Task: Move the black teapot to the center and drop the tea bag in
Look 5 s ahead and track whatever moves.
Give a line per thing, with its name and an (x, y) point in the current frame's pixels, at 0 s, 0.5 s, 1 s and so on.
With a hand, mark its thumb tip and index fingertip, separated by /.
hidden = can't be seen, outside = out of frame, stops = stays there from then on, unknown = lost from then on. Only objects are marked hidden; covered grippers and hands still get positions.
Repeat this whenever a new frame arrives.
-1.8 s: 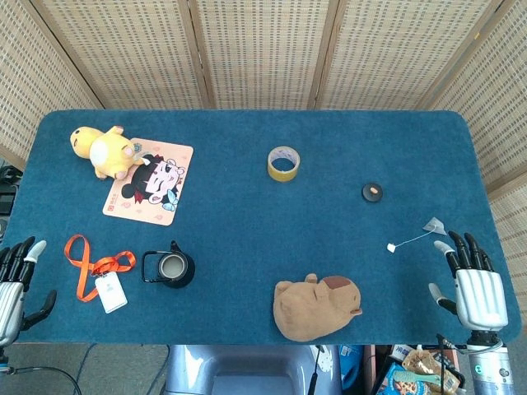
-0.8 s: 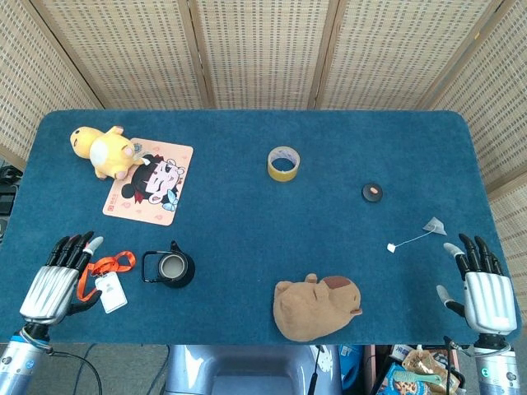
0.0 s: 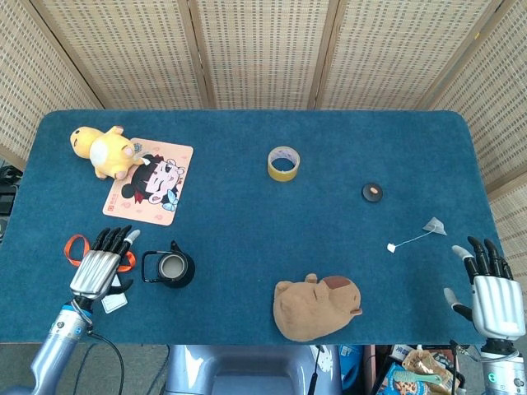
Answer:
black teapot: (173, 267) (175, 266) (180, 265) (182, 265) (181, 265) (179, 265) (189, 255) (207, 238) (233, 227) (259, 223) (281, 222)
left robot hand: (132, 281)/(138, 231) (146, 275)/(154, 226) (160, 274)/(169, 225) (171, 273)/(178, 238) (171, 271)/(175, 252) (168, 267)/(172, 253) (178, 253)/(182, 240) (201, 236)/(207, 222) (233, 223)/(241, 210) (262, 217)/(268, 206) (285, 216)/(290, 206)

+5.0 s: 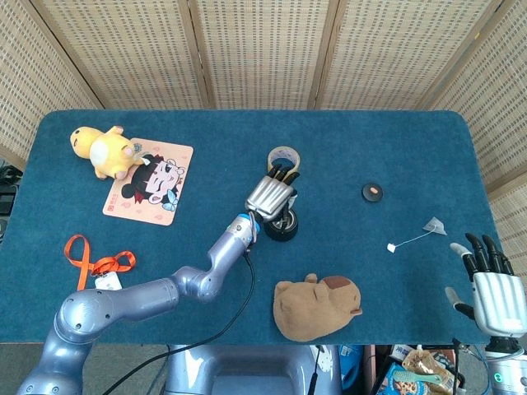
left robot hand: (285, 216)/(290, 206) (292, 216)/(303, 193) (291, 217)/(313, 179) (281, 215)/(306, 174) (246, 215)/(265, 171) (183, 228)/(193, 179) (121, 258)/(121, 207) (79, 282)/(71, 231) (69, 292)/(57, 240) (64, 287)/(50, 235) (61, 282)/(47, 230)
right robot hand: (448, 288)/(452, 244) (450, 289)/(455, 246) (451, 290)/(456, 247) (451, 291)/(456, 247) (451, 288)/(456, 244) (447, 283)/(452, 239) (439, 279)/(443, 235) (428, 276)/(428, 232) (411, 268)/(408, 227) (393, 248)/(387, 220) (392, 243)/(388, 224)

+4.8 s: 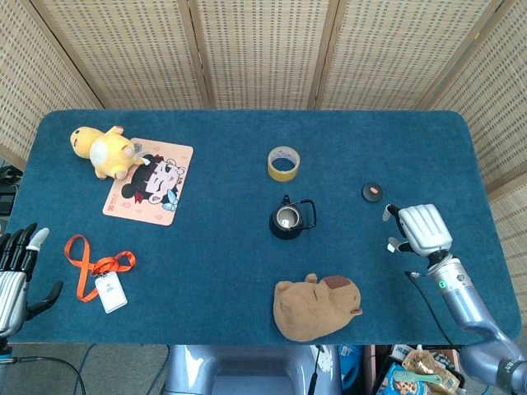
tea bag with string and tag: (431, 229) (431, 229) (431, 229) (431, 229) (431, 229) (431, 229) (431, 229) (431, 229) (431, 229) (429, 230) (413, 233)
left robot hand: (61, 282)/(47, 230) (60, 282)/(46, 230) (59, 283)/(45, 230) (58, 283)/(44, 230) (59, 283)/(45, 230) (57, 284)/(43, 231) (55, 284)/(40, 232) (54, 284)/(38, 232) (52, 285)/(37, 233) (53, 284)/(37, 233) (57, 284)/(42, 232)
right robot hand: (390, 239)/(385, 219) (395, 248)/(392, 231) (392, 250)/(388, 239) (391, 249)/(389, 242) (395, 250)/(394, 243) (396, 249)/(394, 244) (395, 249)/(393, 244) (393, 248)/(391, 244) (392, 248)/(390, 244) (390, 242)/(389, 238) (392, 229)/(391, 225)

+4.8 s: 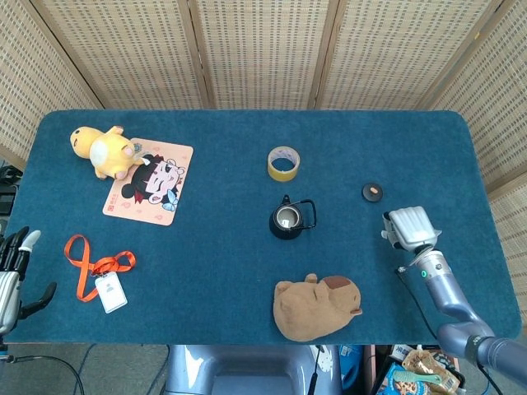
tea bag with string and tag: (427, 233) (394, 234) (371, 230) (340, 220) (322, 219) (310, 219) (298, 216) (293, 215) stops
left robot hand: (54, 284)/(39, 232) (60, 285)/(47, 233) (62, 286)/(49, 234) (63, 287)/(50, 235) (60, 289)/(47, 238) (53, 293)/(38, 243) (46, 297)/(29, 247) (42, 299)/(25, 250) (41, 301)/(24, 252) (45, 300)/(30, 251) (48, 300)/(33, 251)
right robot hand: (389, 235)/(387, 231) (398, 220)/(396, 216) (382, 214)/(381, 210) (360, 207)/(358, 204) (336, 202)/(334, 199) (316, 201)/(314, 198) (303, 199)/(301, 196) (299, 196)/(297, 193) (300, 199)/(299, 195) (310, 218)/(308, 214) (307, 239)/(305, 235)

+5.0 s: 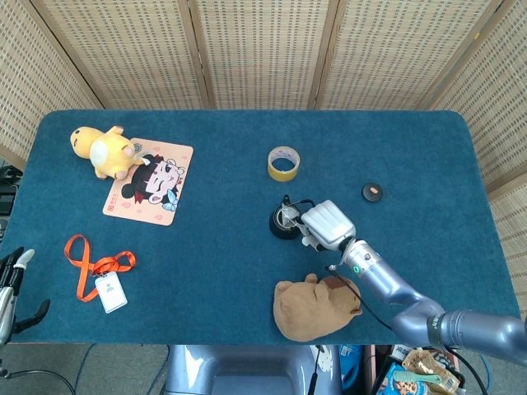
left robot hand: (48, 300)/(33, 251) (47, 296)/(33, 246) (48, 293)/(34, 242) (48, 293)/(35, 242) (47, 294)/(33, 243) (47, 295)/(33, 245) (49, 295)/(35, 245) (48, 296)/(34, 245) (47, 296)/(34, 245) (48, 294)/(34, 244) (47, 290)/(33, 239)
right robot hand: (307, 239)/(305, 235) (317, 253)/(301, 227) (311, 249)/(296, 221) (303, 238)/(291, 215) (296, 238)/(285, 216) (295, 240)/(285, 220) (297, 236)/(286, 216) (301, 233)/(289, 213) (302, 236)/(290, 216) (301, 237)/(291, 216) (317, 236)/(309, 200)

